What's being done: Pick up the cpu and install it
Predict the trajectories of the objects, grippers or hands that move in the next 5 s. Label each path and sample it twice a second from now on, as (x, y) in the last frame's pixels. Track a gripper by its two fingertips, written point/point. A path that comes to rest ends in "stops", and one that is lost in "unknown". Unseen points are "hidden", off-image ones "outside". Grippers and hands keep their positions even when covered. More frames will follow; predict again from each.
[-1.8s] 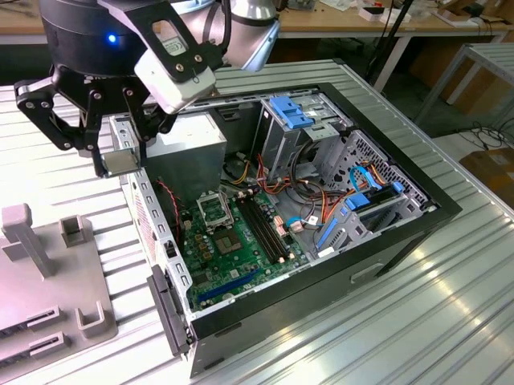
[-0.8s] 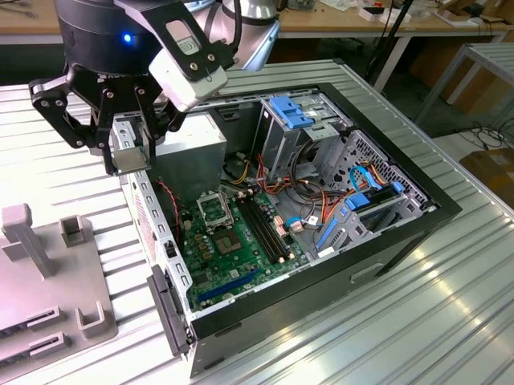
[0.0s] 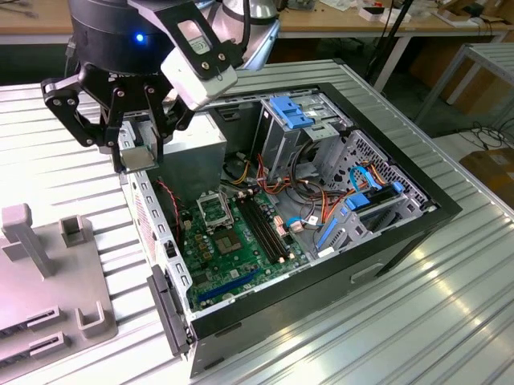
square silver CPU chip: (138, 159) (143, 158) (149, 156) (155, 155) (161, 154) (166, 154) (172, 153) (182, 151) (190, 149) (195, 149) (201, 148)
gripper: (155, 159)/(120, 166) (160, 158)/(126, 165) (165, 157)/(132, 164) (172, 156)/(139, 162) (177, 155)/(144, 161) (180, 154)/(148, 161) (189, 153)/(157, 160) (197, 152)/(166, 158) (204, 150)/(174, 157) (209, 150)/(179, 156) (215, 149)/(186, 155)

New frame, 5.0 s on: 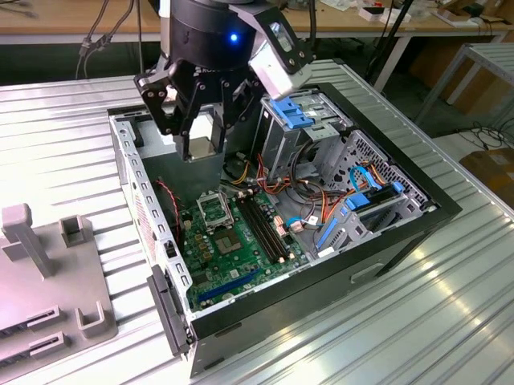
square silver CPU chip: (201, 148) (204, 147) (207, 147) (210, 146) (214, 146) (222, 144) (225, 144) stops
gripper: (215, 149)/(186, 155) (223, 147)/(194, 153) (224, 147)/(196, 153) (224, 147)/(196, 153) (227, 146)/(199, 152) (234, 145)/(206, 151) (236, 145)/(209, 150) stops

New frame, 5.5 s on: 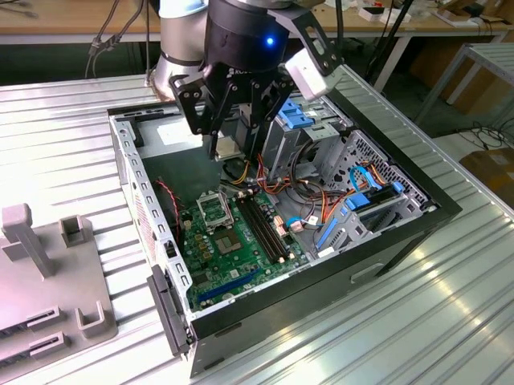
square silver CPU chip: (227, 147) (228, 149) (229, 151) (230, 152) (232, 154) (233, 156) (234, 157) (234, 160) (234, 162) (234, 164) (234, 167)
gripper: (238, 148)/(211, 154) (239, 150)/(212, 156) (239, 152)/(212, 158) (243, 154)/(216, 160) (244, 155)/(217, 161) (244, 156)/(218, 162) (244, 156)/(218, 162) (245, 158)/(218, 164) (245, 160)/(218, 166) (244, 163)/(218, 169) (244, 167)/(218, 174)

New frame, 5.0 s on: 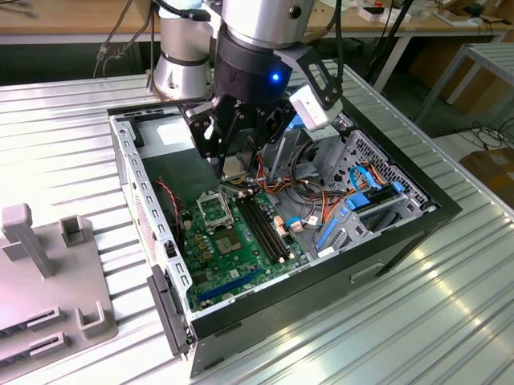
square silver CPU chip: (234, 167) (233, 170) (233, 172) (232, 173) (232, 175) (232, 178) (231, 181) (231, 186) (230, 192) (229, 197) (229, 199)
gripper: (244, 167)/(218, 174) (243, 171)/(218, 177) (243, 174)/(217, 180) (242, 175)/(217, 181) (242, 175)/(217, 181) (242, 175)/(217, 182) (242, 182)/(217, 188) (241, 188)/(217, 195) (240, 193)/(216, 199) (239, 197)/(216, 204) (239, 200)/(215, 207)

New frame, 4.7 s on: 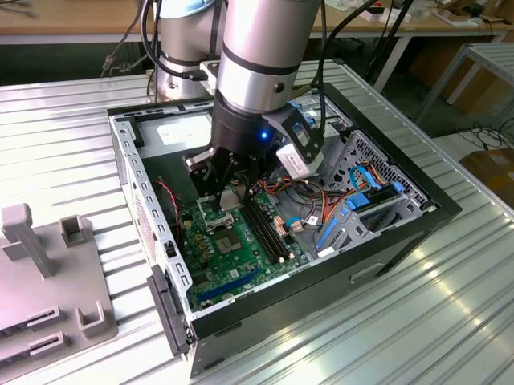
square silver CPU chip: (229, 199) (229, 199) (229, 200) (229, 201) (229, 203) (228, 207) (227, 209) (227, 209) (227, 211) (227, 213) (230, 215)
gripper: (239, 199)/(216, 206) (239, 200)/(215, 207) (239, 200)/(215, 207) (239, 201)/(215, 208) (239, 204)/(215, 211) (238, 208)/(215, 215) (237, 209)/(215, 216) (237, 210)/(215, 217) (237, 210)/(215, 217) (238, 212)/(215, 219) (241, 215)/(219, 222)

